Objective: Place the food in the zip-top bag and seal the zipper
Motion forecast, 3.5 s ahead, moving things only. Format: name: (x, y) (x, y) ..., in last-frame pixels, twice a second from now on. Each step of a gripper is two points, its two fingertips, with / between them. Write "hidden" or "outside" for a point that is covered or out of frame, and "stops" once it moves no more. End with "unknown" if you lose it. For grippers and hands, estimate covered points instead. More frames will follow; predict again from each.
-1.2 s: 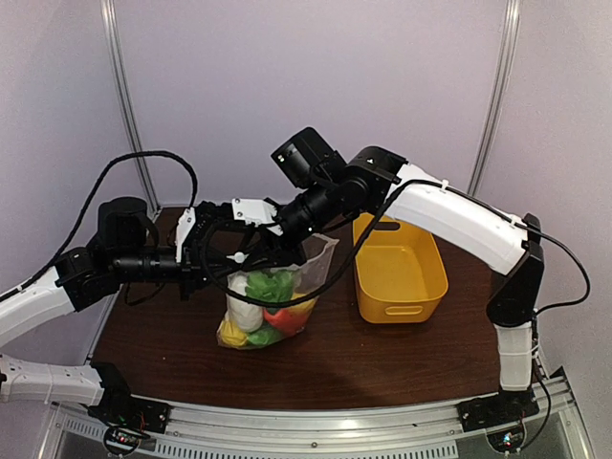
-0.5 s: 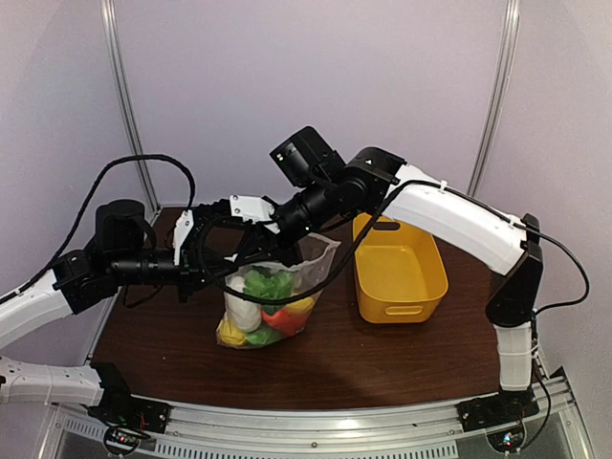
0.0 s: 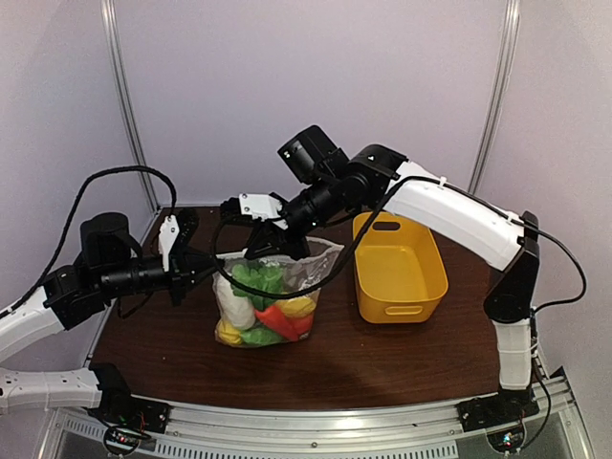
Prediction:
clear zip-top bag of toy food: (272, 293) (271, 293) (269, 294) (270, 292) (270, 290) (271, 289) (278, 287) (284, 282)
robot's left gripper: (222, 261)/(222, 261) (219, 263)/(219, 263) (216, 264)/(216, 264) (216, 264)/(216, 264) (216, 265)/(216, 265) (216, 265)/(216, 265) (229, 263)/(229, 263) (235, 246)/(235, 246)
robot's right gripper: (250, 253)/(250, 252) (281, 253)/(281, 252) (311, 245)/(310, 244) (323, 243)/(323, 242) (330, 242)/(330, 241) (332, 242)/(332, 241) (350, 237)/(351, 204) (394, 193)/(421, 169)

